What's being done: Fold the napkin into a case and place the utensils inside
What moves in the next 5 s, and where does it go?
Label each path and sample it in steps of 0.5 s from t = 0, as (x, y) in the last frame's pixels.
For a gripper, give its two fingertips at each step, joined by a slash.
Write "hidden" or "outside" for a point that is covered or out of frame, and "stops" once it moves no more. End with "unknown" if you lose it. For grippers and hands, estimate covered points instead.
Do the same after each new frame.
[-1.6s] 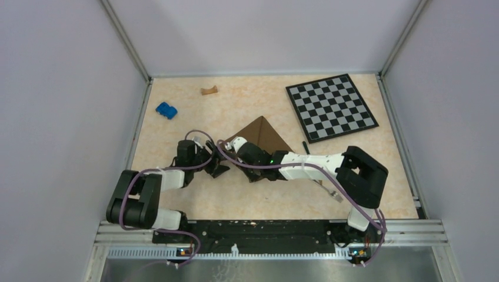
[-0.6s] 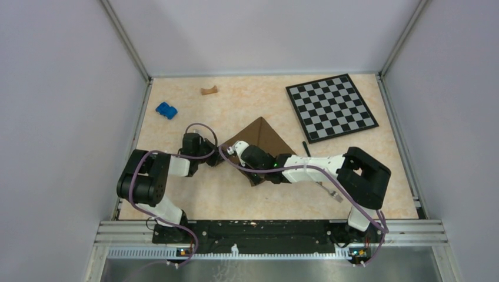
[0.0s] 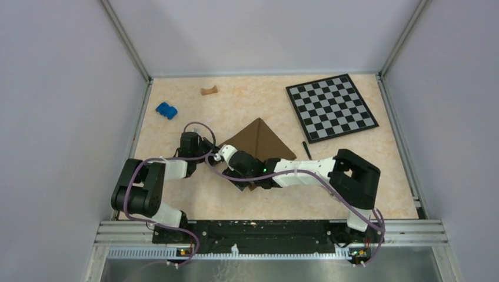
brown cloth napkin: (256, 153) (253, 153) (250, 153) (190, 163) (201, 173) (215, 173) stops
robot's left gripper: (230, 153)/(230, 153) (230, 154)/(230, 154) (226, 151)/(226, 151) (176, 134)/(176, 134) (218, 146)/(218, 146) (235, 136)/(245, 131) (242, 177)/(251, 177) (244, 193)/(250, 193) (241, 194)/(247, 194) (242, 197)/(243, 197) (246, 196)/(246, 196)
robot's right gripper: (236, 180)/(244, 169) (242, 180)/(247, 173) (243, 175)/(243, 175) (181, 173)/(181, 173) (224, 174)/(224, 174) (246, 181)/(251, 181) (251, 185)/(254, 185) (249, 192)/(250, 192) stops

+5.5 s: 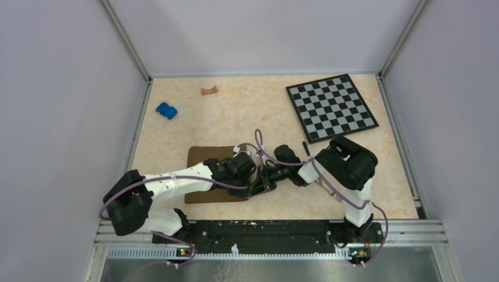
brown cloth napkin: (217, 175) (217, 175) (238, 171) (240, 171) (240, 171) (241, 169) (242, 167) (243, 166) (248, 163) (255, 160) (253, 160)
robot's left gripper: (243, 195)/(249, 196) (222, 172)/(237, 171) (210, 154)/(227, 149) (201, 152)/(212, 144) (208, 152)/(215, 146) (207, 151)/(210, 149) (202, 151)/(205, 149) (217, 151)/(220, 148) (219, 148)/(223, 146) (201, 137)/(214, 131) (186, 146)/(199, 137)
robot's right gripper: (250, 194)/(250, 194) (243, 193)/(246, 192) (271, 181)/(271, 181) (265, 154)/(274, 154) (258, 141)/(263, 141) (262, 139)/(262, 139) (263, 136)/(265, 136) (258, 158)/(263, 158) (272, 167)/(277, 166) (250, 169)/(264, 159) (237, 193)/(247, 183)

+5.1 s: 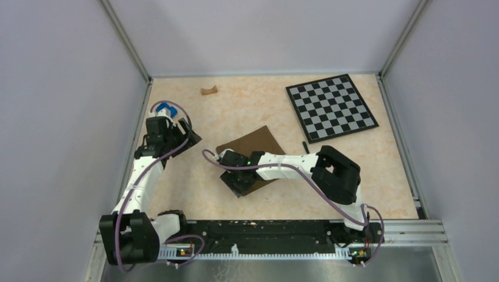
brown cloth napkin: (253, 160) (253, 160) (256, 157) (255, 157) (256, 156) (256, 155) (257, 156) (259, 157) (253, 159) (243, 163) (239, 166)
robot's left gripper: (186, 147)/(199, 138) (185, 147)/(199, 138) (188, 150)/(201, 142) (188, 152)/(202, 143) (187, 152)/(202, 143) (188, 151)/(203, 142) (216, 169)/(225, 157) (229, 162)/(234, 151) (224, 153)/(226, 150) (207, 158)/(207, 158) (209, 154)/(209, 154)
robot's right gripper: (238, 193)/(248, 183) (239, 189)/(243, 185) (238, 188)/(244, 182) (236, 191)/(247, 180) (243, 191)/(251, 183) (247, 185)/(247, 185) (248, 182)/(248, 181) (246, 176)/(246, 176) (247, 181)/(247, 180) (236, 196)/(236, 196) (244, 188)/(244, 188)

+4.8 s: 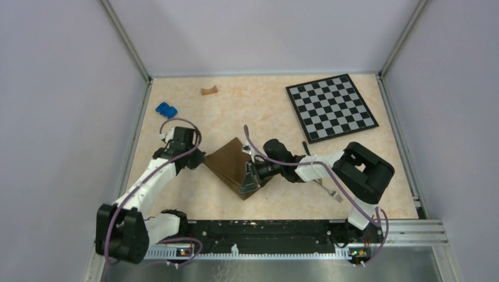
brown cloth napkin: (238, 167) (242, 166) (246, 166) (249, 167) (250, 167) (254, 171) (256, 171) (260, 171) (261, 171) stops
robot's left gripper: (202, 159)/(202, 159) (217, 155)/(217, 155) (223, 154)/(223, 154) (225, 155)/(225, 155) (227, 155)/(227, 155) (226, 153)/(242, 146) (222, 154)/(236, 148) (234, 153)/(234, 153) (239, 153)/(239, 153) (243, 154)/(243, 154) (246, 153)/(246, 153)
robot's right gripper: (240, 192)/(240, 191) (249, 189)/(249, 189) (251, 185)/(258, 180) (239, 166)/(249, 159) (239, 163)/(239, 162) (246, 172)/(246, 172) (250, 169)/(250, 169) (253, 168)/(253, 168) (255, 168)/(255, 168) (254, 169)/(256, 169) (254, 176)/(260, 172)

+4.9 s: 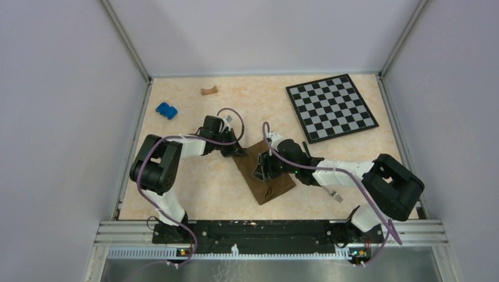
robot's left gripper: (246, 153)/(246, 153) (247, 154)/(247, 154) (248, 154)/(248, 154) (250, 154)/(250, 154) (251, 153)/(251, 153) (251, 153)/(251, 153) (250, 150)/(252, 149) (242, 148)/(246, 148) (246, 155)/(246, 155) (246, 152)/(246, 152) (248, 142)/(250, 141)
robot's right gripper: (254, 174)/(262, 169) (268, 192)/(269, 192) (237, 174)/(240, 172) (252, 194)/(255, 191) (264, 197)/(267, 195) (273, 190)/(276, 189) (251, 193)/(254, 192) (247, 190)/(250, 188) (243, 198)/(244, 197) (256, 181)/(260, 179) (281, 171)/(287, 170)

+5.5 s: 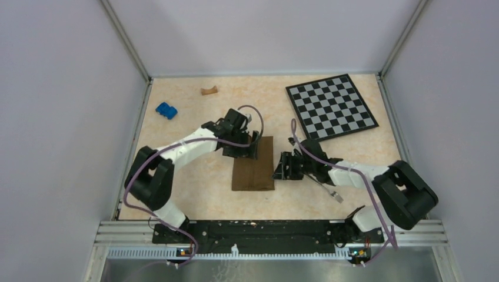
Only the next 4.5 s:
robot's left gripper: (238, 156)/(256, 158) (262, 179)/(279, 183) (267, 183)/(280, 187) (271, 184)/(271, 184) (264, 186)/(264, 186) (265, 184)/(265, 184) (265, 185)/(265, 185) (266, 179)/(280, 183) (246, 146)/(249, 145) (252, 156)/(252, 156)
robot's right gripper: (273, 176)/(281, 176) (297, 159)/(309, 162) (297, 162)/(308, 165) (289, 163)/(302, 166) (272, 160)/(282, 165) (265, 162)/(271, 166) (267, 156)/(270, 158) (269, 157)/(269, 157) (272, 152)/(272, 152) (271, 152)/(271, 152)

